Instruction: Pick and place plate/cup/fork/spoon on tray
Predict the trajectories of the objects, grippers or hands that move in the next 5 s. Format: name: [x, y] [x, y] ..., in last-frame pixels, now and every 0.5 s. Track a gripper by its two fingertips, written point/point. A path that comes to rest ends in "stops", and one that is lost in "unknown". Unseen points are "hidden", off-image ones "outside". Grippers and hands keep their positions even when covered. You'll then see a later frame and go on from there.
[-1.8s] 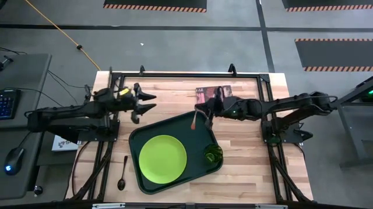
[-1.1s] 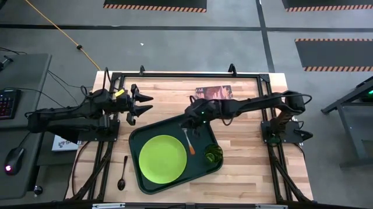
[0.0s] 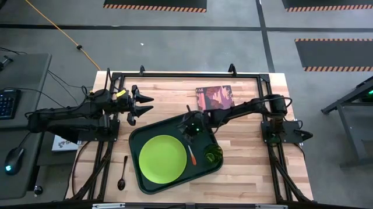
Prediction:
translucent green cup: [213, 154] [213, 154] [213, 154] [213, 154] [213, 154] [212, 155] [212, 158] [211, 160] stops
robot's right gripper: [183, 134]/[183, 134] [184, 134]/[184, 134] [183, 134]/[185, 131] [187, 128]/[189, 124] [205, 138]/[205, 132] [211, 143]/[212, 136] [211, 144]/[212, 138] [210, 149]/[211, 142] [208, 152]/[209, 145] [207, 155]/[208, 149] [208, 161]/[208, 154]

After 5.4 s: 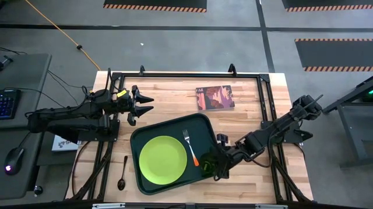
translucent green cup: [209, 163] [209, 163] [208, 163] [209, 163] [210, 162] [212, 161] [213, 159] [194, 147] [165, 136] [153, 136] [152, 136]
robot's left gripper: [154, 100]/[154, 107] [154, 100]/[154, 107] [154, 100]/[154, 107] [154, 100]/[154, 107] [154, 100]/[154, 107] [154, 100]/[154, 107] [154, 97]/[154, 103] [138, 91]/[138, 98] [135, 92]/[135, 99] stops
robot's right gripper: [209, 162]/[209, 155] [209, 162]/[209, 155] [206, 159]/[206, 152] [207, 156]/[208, 149] [211, 155]/[212, 149] [211, 155]/[212, 149] [211, 154]/[212, 149] [201, 144]/[201, 144] [167, 123]/[167, 122] [150, 126]/[150, 126] [153, 128]/[153, 128]

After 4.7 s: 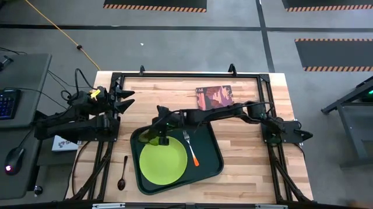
translucent green cup: [152, 136] [153, 136] [152, 136] [152, 136] [153, 136] [153, 135] [156, 125] [165, 123] [164, 125] [159, 132] [156, 133]
robot's left gripper: [136, 92]/[135, 99] [136, 93]/[136, 99] [136, 93]/[136, 99] [136, 93]/[136, 100] [136, 93]/[136, 100] [136, 93]/[136, 100] [135, 101]/[133, 109] [148, 110]/[145, 117] [159, 125]/[156, 133] [155, 125]/[154, 132] [153, 125]/[152, 132]
robot's right gripper: [151, 128]/[151, 128] [154, 128]/[154, 128] [153, 128]/[153, 128] [153, 128]/[153, 128] [152, 130]/[152, 126] [152, 126]/[152, 126] [156, 116]/[156, 116] [166, 114]/[166, 114] [164, 118]/[164, 118] [157, 123]/[157, 123] [155, 123]/[155, 123]

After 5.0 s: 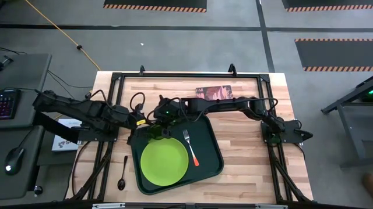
translucent green cup: [156, 133] [154, 134] [157, 133] [159, 133] [159, 133] [157, 132] [155, 131] [153, 129] [151, 127] stops
robot's left gripper: [153, 125]/[152, 132] [152, 125]/[151, 132] [153, 124]/[152, 131] [157, 119]/[157, 126] [155, 119]/[156, 126] [154, 119]/[154, 126] [152, 120]/[153, 127] [151, 116]/[152, 123] [151, 117]/[151, 118] stops
robot's right gripper: [155, 123]/[155, 123] [153, 125]/[153, 125] [157, 124]/[157, 124] [159, 124]/[159, 124] [159, 124]/[159, 123] [159, 124]/[159, 122] [155, 122]/[156, 116] [165, 119]/[164, 112] [177, 116]/[177, 109] [188, 115]/[188, 109] [205, 111]/[206, 105]

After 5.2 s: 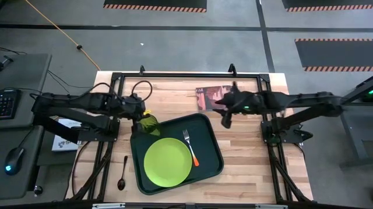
translucent green cup: [150, 125] [142, 125] [136, 131] [138, 134] stops
robot's left gripper: [149, 115]/[149, 115] [141, 115]/[141, 115] [135, 122]/[135, 122] [137, 124]/[137, 124] [138, 127]/[138, 128] [140, 122]/[140, 129] [138, 137]/[136, 146] [135, 148]/[134, 157] [125, 163]/[124, 172] [120, 163]/[122, 170] [117, 166]/[123, 172]
robot's right gripper: [212, 109]/[214, 103] [221, 105]/[223, 100] stops

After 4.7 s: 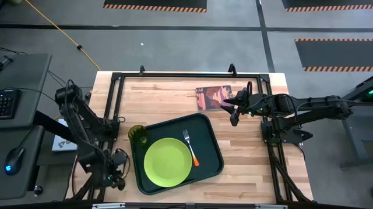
black spoon: [123, 174] hidden hidden hidden hidden hidden hidden hidden [171, 129] [182, 110] [180, 111]
robot's left gripper: [117, 167]/[121, 175] [119, 165]/[124, 171] [122, 166]/[127, 172] [124, 170]/[125, 171] [118, 165]/[118, 166] [115, 156]/[115, 157] [118, 160]/[118, 160] [131, 187]/[131, 187] [173, 130]/[173, 131] [185, 111]/[185, 111] [182, 111]/[182, 111]
robot's right gripper: [220, 106]/[223, 101] [221, 105]/[223, 100] [221, 105]/[223, 100] [221, 105]/[223, 100] [221, 105]/[223, 100] [221, 105]/[223, 100] [221, 104]/[224, 99] [220, 104]/[223, 100] [214, 106]/[217, 101] [193, 114]/[194, 108] [185, 118]/[186, 112]

